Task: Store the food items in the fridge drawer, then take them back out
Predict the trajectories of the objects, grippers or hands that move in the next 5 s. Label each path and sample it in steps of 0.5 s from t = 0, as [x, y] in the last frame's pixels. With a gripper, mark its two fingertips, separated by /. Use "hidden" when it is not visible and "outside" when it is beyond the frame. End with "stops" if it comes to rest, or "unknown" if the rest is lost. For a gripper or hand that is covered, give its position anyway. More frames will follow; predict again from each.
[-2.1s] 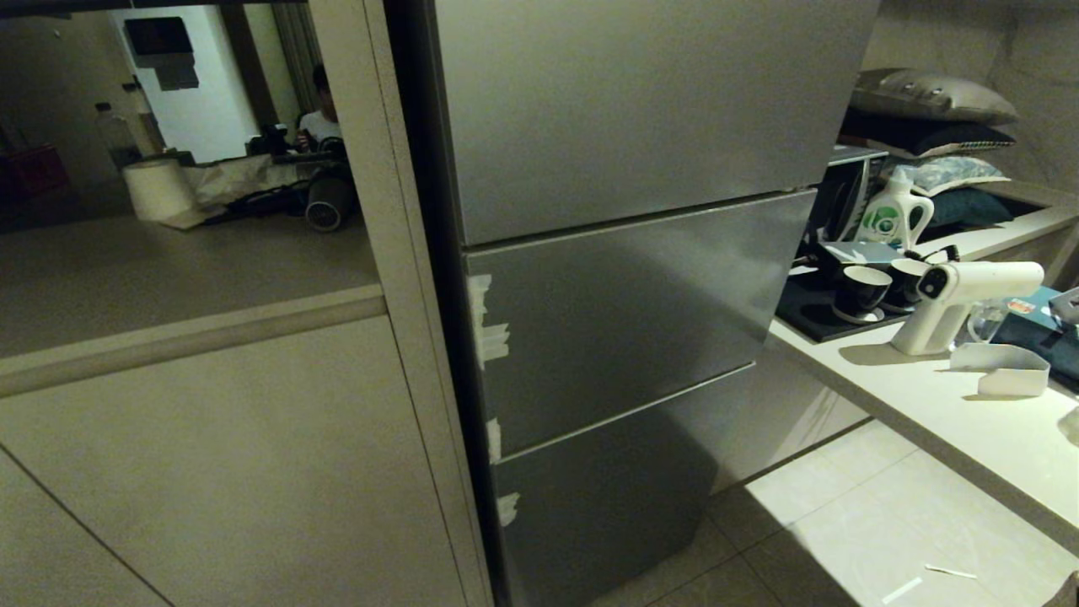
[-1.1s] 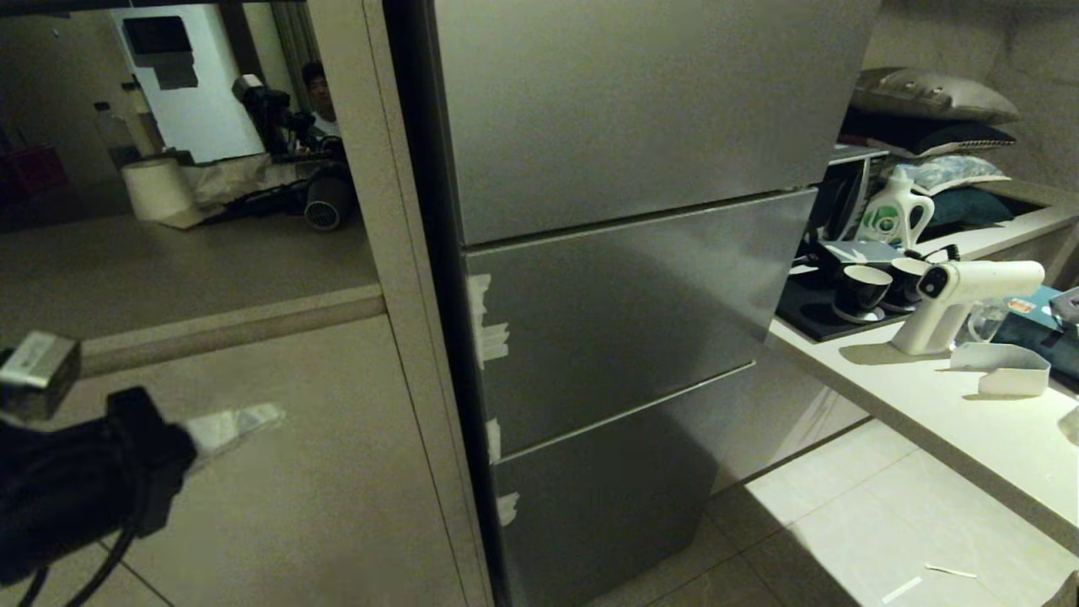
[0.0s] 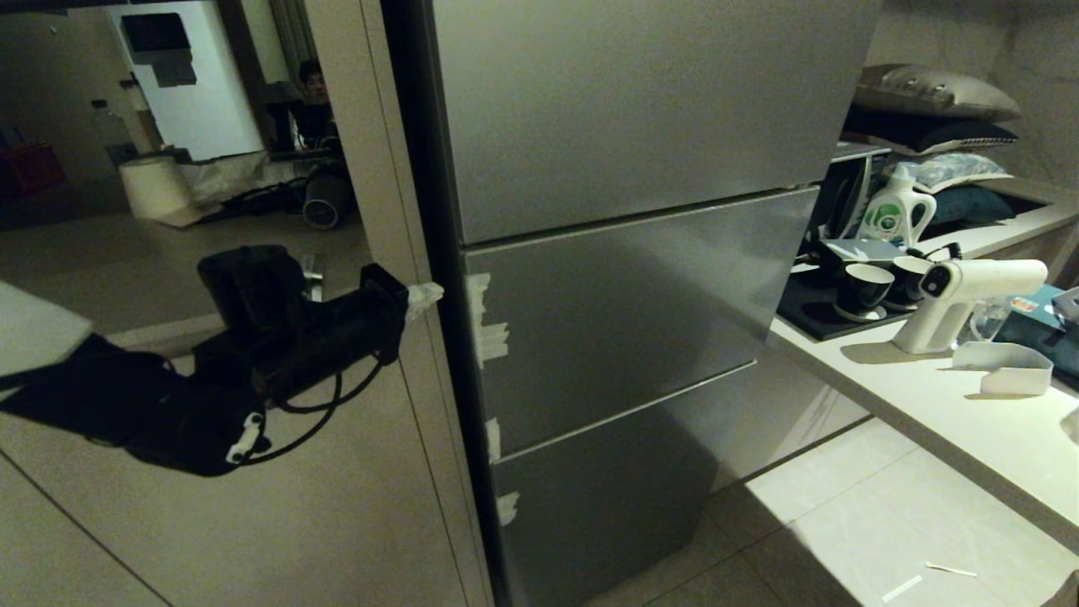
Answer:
silver fridge door: [632, 322] [632, 322] [632, 322] [633, 323] [639, 329] [641, 332] [650, 338] [662, 345] [674, 352] [699, 371] [763, 390]
robot's left gripper: [438, 285]/[438, 283] [454, 283]/[455, 281] [473, 286]/[474, 284] [486, 292]/[486, 290] [489, 296]/[490, 294] [491, 302]/[492, 300] [499, 311]/[500, 309] [519, 338]/[520, 336] [551, 362]/[552, 361] [582, 383]/[584, 381] [624, 448]/[627, 446]

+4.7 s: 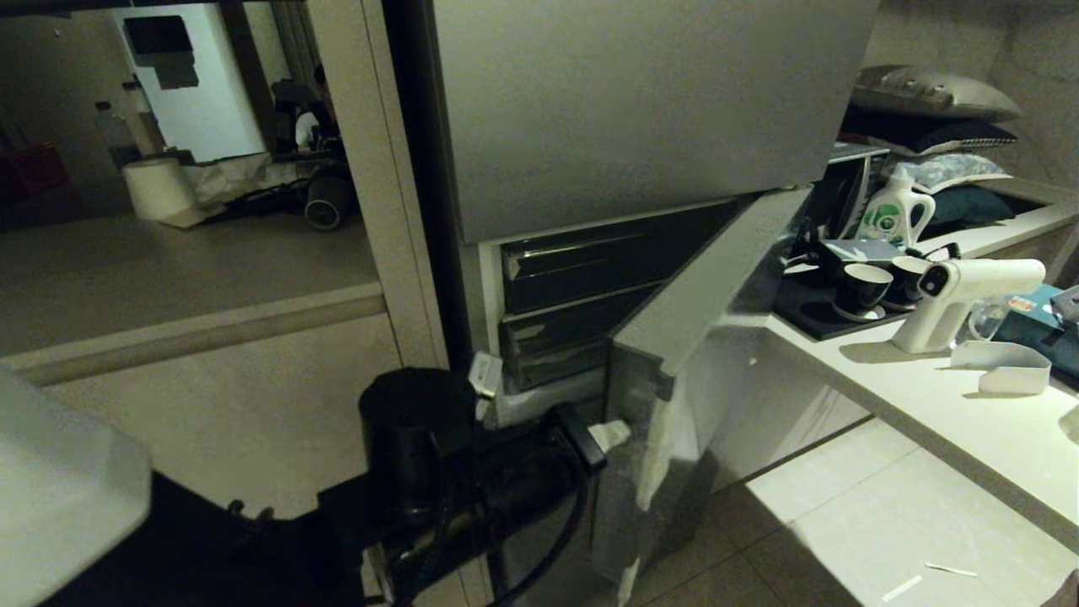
silver fridge door: [713, 381] [807, 398] [901, 414] [929, 398] [935, 384] [936, 381] [936, 381] [936, 381] [936, 381] [995, 377] [1027, 380]
clear plastic fridge drawer: [609, 329] [609, 329] [609, 329] [609, 329] [609, 329] [609, 329] [609, 329] [609, 329] [609, 329] [706, 338] [770, 338]
robot's left gripper: [612, 412]/[614, 411] [609, 458]/[611, 457] [513, 367]/[516, 366] [239, 264]/[242, 262] outside [79, 594]/[84, 595] outside outside stops

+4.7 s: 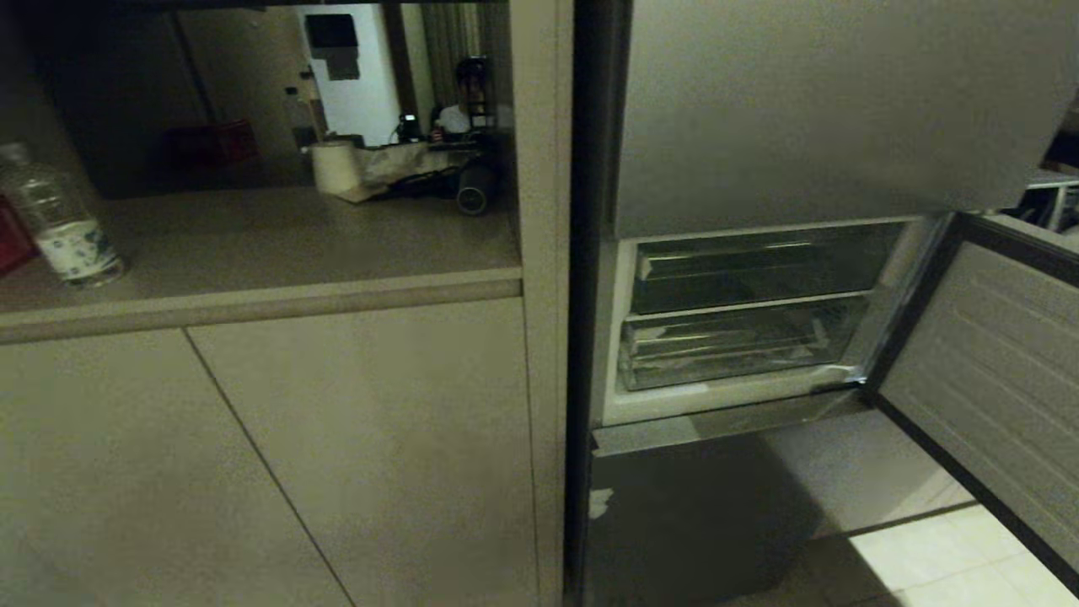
silver fridge door: [1015, 376] [1033, 382] [1050, 388] [1052, 369] stops
clear plastic fridge drawer: [738, 341] [786, 337] [833, 334] [845, 308] stops
robot's right gripper: outside outside outside outside outside outside [873, 414]/[927, 403] [778, 352]/[839, 340] [733, 333]/[796, 323] [717, 320]/[780, 311] [711, 308]/[773, 300]

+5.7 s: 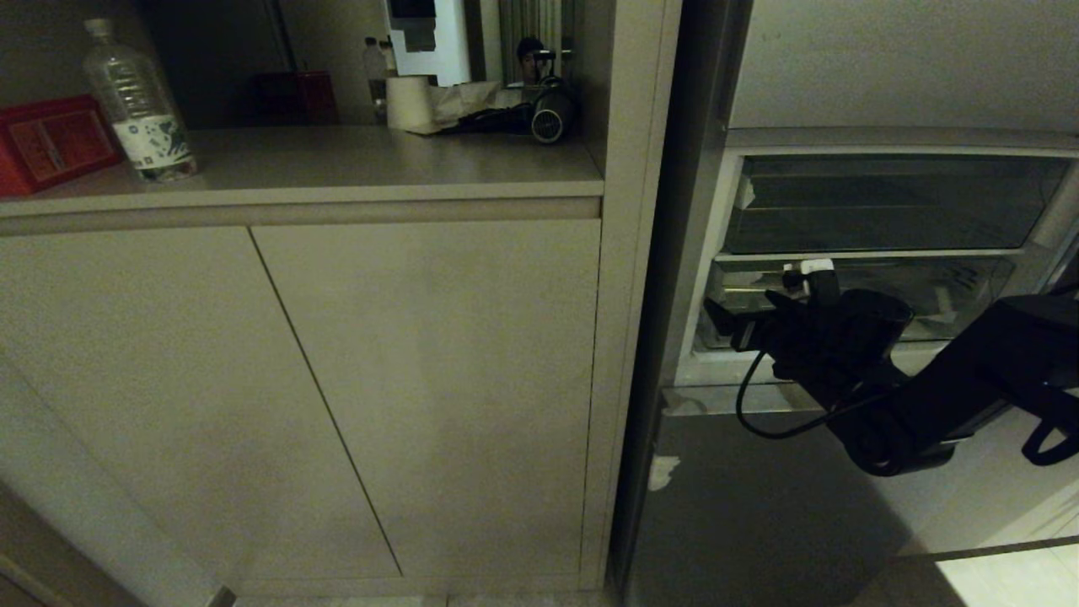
clear plastic fridge drawer: [848, 303] [848, 303] [848, 303] [852, 306] [858, 310] [872, 326] [882, 339] [882, 339] [882, 339] [889, 346] [899, 356]
robot's right gripper: [708, 299]/[769, 291] [706, 293]/[767, 286] [713, 293]/[748, 289] [715, 291]/[717, 291] [718, 311]/[720, 311] [743, 360]/[764, 358] [815, 380]/[876, 374] [836, 276]/[917, 280] [792, 307]/[871, 305] [792, 329]/[870, 328] [816, 347]/[902, 345]

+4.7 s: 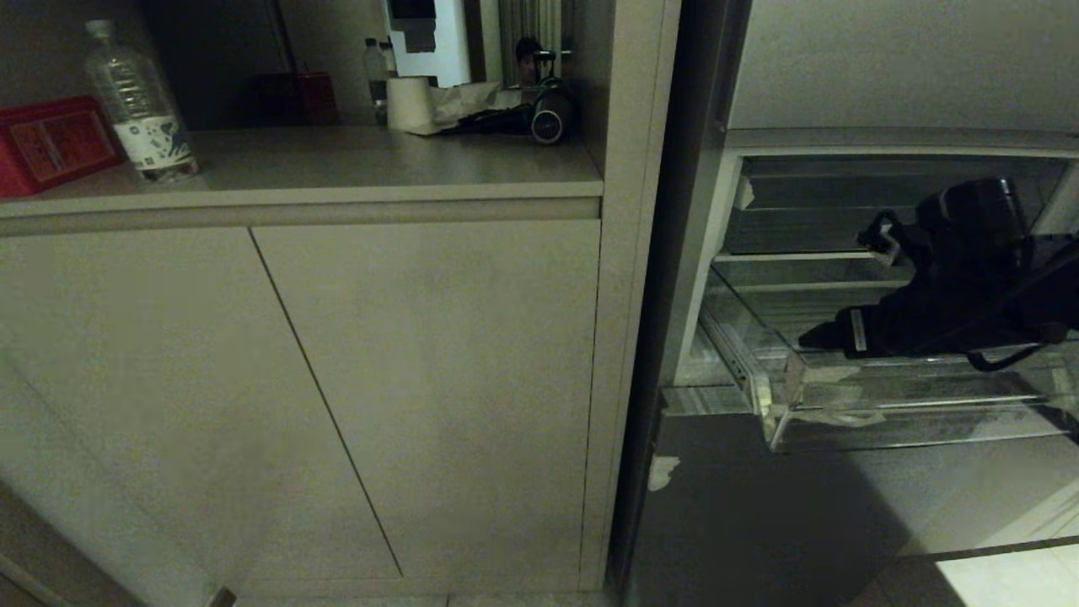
silver fridge door: [1052, 363] [1052, 363] [1052, 363] [1052, 363] [1052, 363] [1052, 362] [1051, 358] [1046, 347] [971, 295] [887, 293] [885, 293]
clear plastic fridge drawer: [897, 352] [902, 359] [902, 359] [902, 359] [902, 359] [902, 359] [897, 358] [879, 356] [696, 325] [595, 324] [592, 324]
robot's right gripper: [801, 340]/[883, 338] [823, 323]/[911, 322] [901, 254]/[1010, 255] outside outside outside outside outside outside outside outside

